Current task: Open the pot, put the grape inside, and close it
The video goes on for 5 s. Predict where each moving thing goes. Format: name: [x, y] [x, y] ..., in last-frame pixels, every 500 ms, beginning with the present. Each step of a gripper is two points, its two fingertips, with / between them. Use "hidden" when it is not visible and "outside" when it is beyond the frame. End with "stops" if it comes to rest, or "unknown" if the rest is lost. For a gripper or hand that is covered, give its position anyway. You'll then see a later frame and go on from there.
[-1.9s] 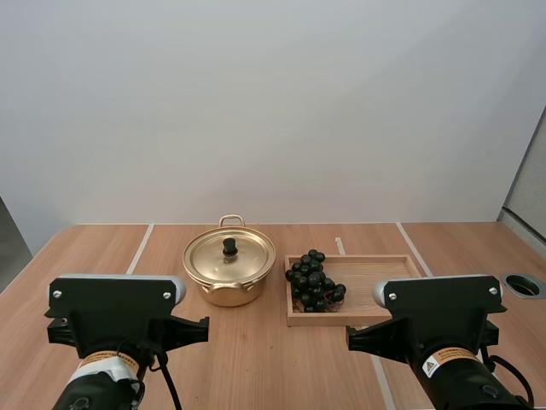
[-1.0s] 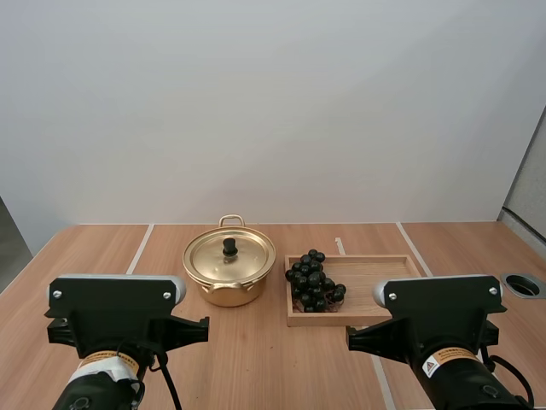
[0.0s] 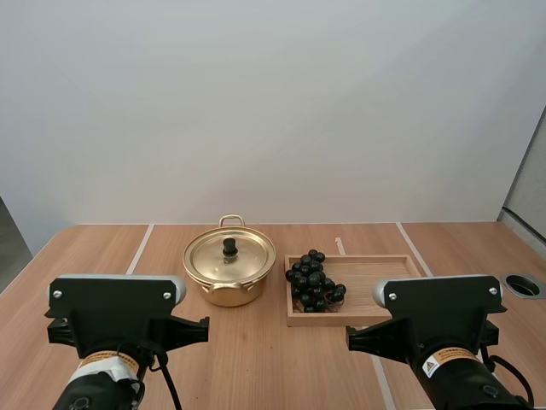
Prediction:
robot's left gripper: [153, 291]/[153, 291] [144, 254]/[144, 254] [120, 192]/[120, 192] [116, 159]/[116, 159] [121, 156]/[121, 156] [172, 164]/[172, 164] [190, 190]/[203, 197] [209, 203]/[245, 222] [213, 223]/[246, 239] [220, 218]/[250, 232] [215, 232]/[245, 245]
robot's right gripper: [397, 302]/[397, 302] [402, 275]/[402, 275] [419, 212]/[420, 212] [416, 161]/[416, 161] [418, 148]/[418, 148] [396, 156]/[397, 156] [379, 174]/[381, 174] [350, 197]/[388, 188] [349, 201]/[387, 191] [349, 206]/[387, 196] [348, 207]/[387, 198]

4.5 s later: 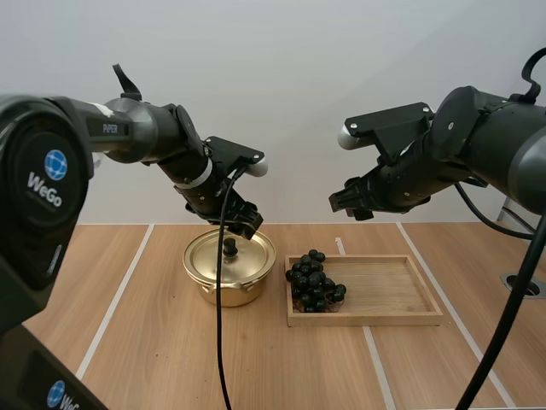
gold pot lid with black knob: [229, 255] [229, 255] [229, 255] [229, 254] [227, 254] [220, 216] [210, 152] [196, 82] [185, 43] [182, 36] [182, 36]
robot's left gripper: [220, 218]/[250, 232] [215, 232]/[245, 245] [216, 238]/[246, 251] [217, 238]/[246, 251] [228, 241]/[238, 245] [221, 202]/[233, 208] [210, 147]/[224, 155] [187, 47]/[208, 57] [171, 9]/[195, 21] [170, 3]/[195, 15] [170, 3]/[195, 15]
robot's right gripper: [349, 206]/[387, 196] [348, 207]/[387, 198] [348, 207]/[387, 198] [348, 207]/[387, 198] [348, 207]/[386, 198] [340, 234]/[376, 224] [328, 255]/[361, 247] [315, 266]/[345, 259] [296, 272]/[325, 261] [303, 285]/[331, 274] [302, 291]/[325, 281]

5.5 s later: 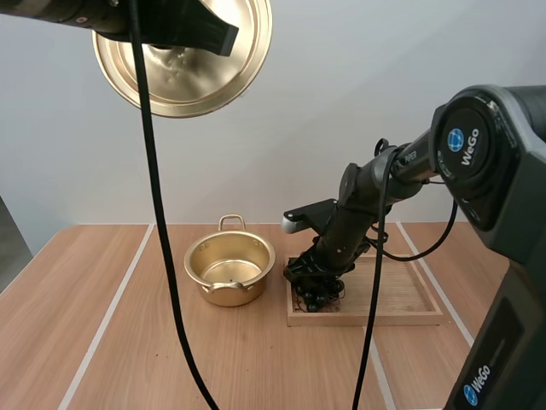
gold pot lid with black knob: [183, 36] [183, 34] [177, 20] [168, 0] [168, 0] [168, 0] [167, 0] [163, 0] stops
bunch of dark grapes: [313, 284] [314, 256] [304, 226] [274, 215] [248, 230] [238, 242] [225, 259] [226, 266] stops
robot's left gripper: [170, 3]/[195, 14] [171, 3]/[195, 14] outside outside outside outside outside outside outside stops
robot's right gripper: [304, 288]/[324, 279] [310, 252]/[323, 246] [298, 210]/[311, 205] [257, 211]/[269, 205] [241, 218]/[252, 213] [237, 232]/[248, 227] [222, 255]/[232, 249] [233, 262]/[242, 256] [238, 265]/[247, 259] [239, 270]/[248, 264] [230, 274]/[256, 255]

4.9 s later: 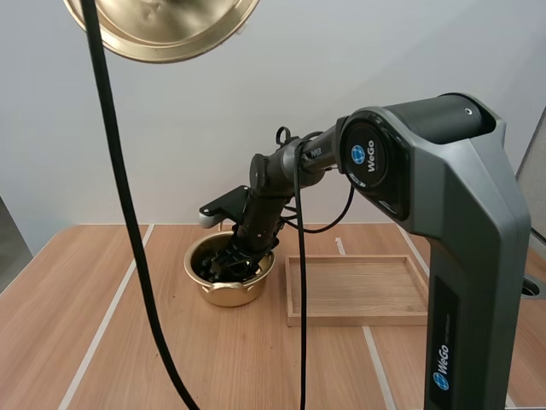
gold pot lid with black knob: [161, 0] [161, 0] [142, 0] [154, 10] [166, 20] [185, 92] [204, 163] [217, 204] [219, 233] [218, 247] [221, 251]
robot's left gripper: outside outside outside outside outside/[182, 2] [189, 77]/[208, 84] [202, 150]/[218, 155] [215, 187]/[229, 191] [216, 220]/[229, 225] [218, 232]/[229, 237] [219, 225]/[231, 230]
robot's right gripper: [230, 276]/[255, 257] [222, 234]/[250, 214] [232, 196]/[262, 177] [309, 145]/[345, 131] [368, 97]/[385, 93] [386, 82]/[386, 82] [387, 86]/[387, 86] [387, 89]/[387, 89] stops

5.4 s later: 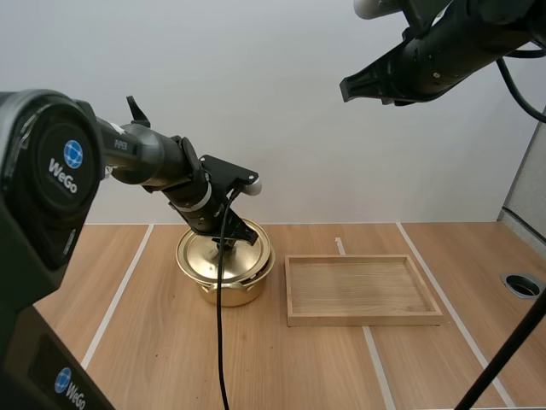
robot's left gripper: [223, 234]/[234, 239] [226, 237]/[238, 242] [229, 240]/[240, 244] [229, 240]/[240, 244] [221, 239]/[249, 250] [220, 188]/[252, 201] [189, 122]/[227, 141] [187, 94]/[188, 94] [163, 45]/[164, 45] outside [128, 113]/[128, 113]
robot's right gripper: [387, 92]/[387, 92] [387, 93]/[387, 93] [387, 93]/[387, 93] [387, 95]/[387, 95] [387, 95]/[387, 95] [387, 95]/[387, 95] [387, 96]/[387, 96] [386, 98]/[387, 98] [369, 105]/[369, 105] [372, 72]/[372, 72] [395, 147]/[395, 147]

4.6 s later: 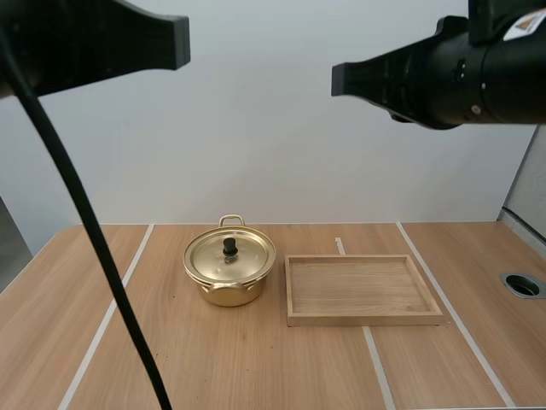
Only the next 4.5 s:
robot's left gripper: [109, 5]/[110, 6] [139, 141]/[139, 141] [155, 207]/[155, 207] [168, 254]/[168, 254] [173, 287]/[174, 287] [174, 292]/[174, 292] [169, 286]/[169, 286] [158, 291]/[158, 291] [154, 292]/[155, 292] [153, 292]/[153, 292]
robot's right gripper: [376, 89]/[376, 89] [394, 162]/[394, 162] [394, 209]/[394, 209] [387, 258]/[387, 258] [385, 281]/[385, 281] [383, 293]/[383, 293] [384, 294]/[384, 294] [384, 297]/[384, 297] stops

